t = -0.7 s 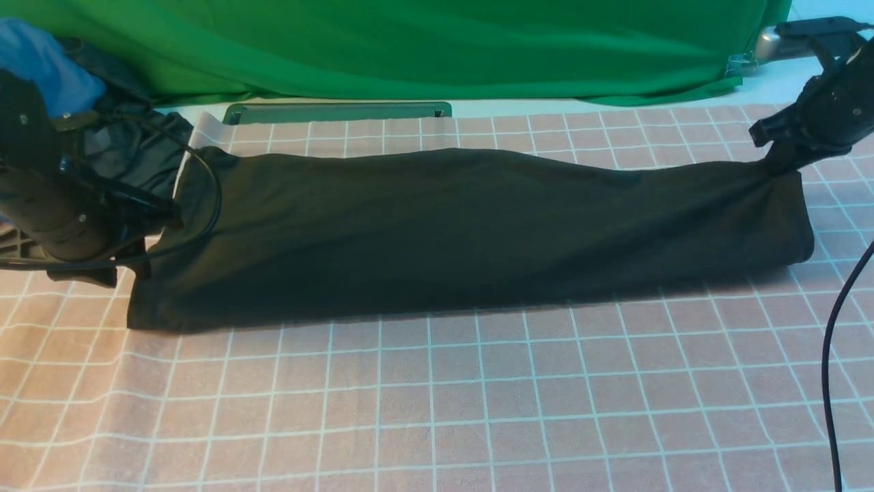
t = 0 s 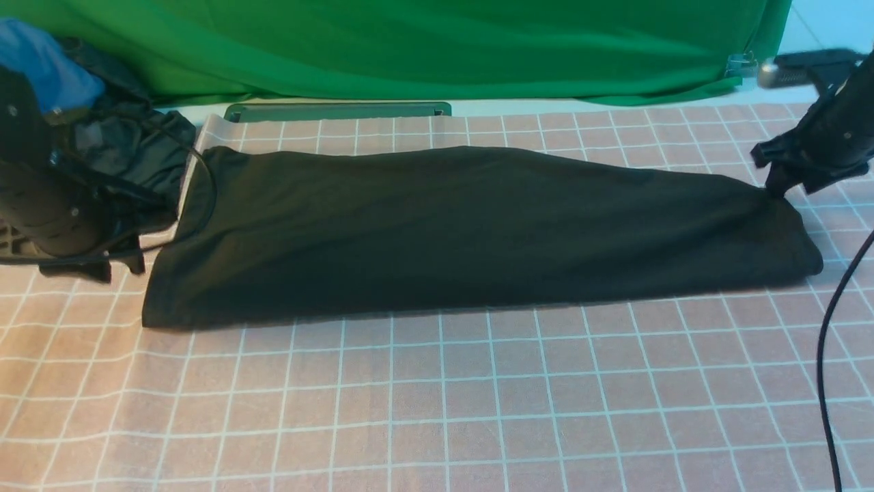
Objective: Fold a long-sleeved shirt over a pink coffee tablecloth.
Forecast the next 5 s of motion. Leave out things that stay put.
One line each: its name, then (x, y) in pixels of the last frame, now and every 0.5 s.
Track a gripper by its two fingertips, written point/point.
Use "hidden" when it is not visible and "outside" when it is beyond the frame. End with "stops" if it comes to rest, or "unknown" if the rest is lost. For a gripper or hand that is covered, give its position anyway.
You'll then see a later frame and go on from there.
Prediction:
dark long-sleeved shirt: (457, 235) (457, 235) (490, 235) (539, 232) (511, 225) (448, 232) (424, 239) (421, 241) (421, 241) (421, 241) (411, 244)
robot's left gripper: (105, 267)/(134, 261) (124, 197)/(125, 197) (122, 193)/(123, 192) (118, 197)/(120, 196) (132, 191)/(134, 190) (142, 185)/(144, 184) (143, 185)/(144, 184) (144, 188)/(145, 187) (256, 202)/(257, 202) (319, 232)/(320, 232) (275, 274)/(276, 273)
robot's right gripper: (771, 191)/(807, 188) (774, 213)/(836, 210) (773, 250)/(785, 250) outside (700, 55)/(710, 56) (406, 88)/(417, 89) (315, 157)/(326, 157) (289, 191)/(329, 189) (516, 133)/(519, 132) (530, 199)/(533, 198) (583, 277)/(586, 275)

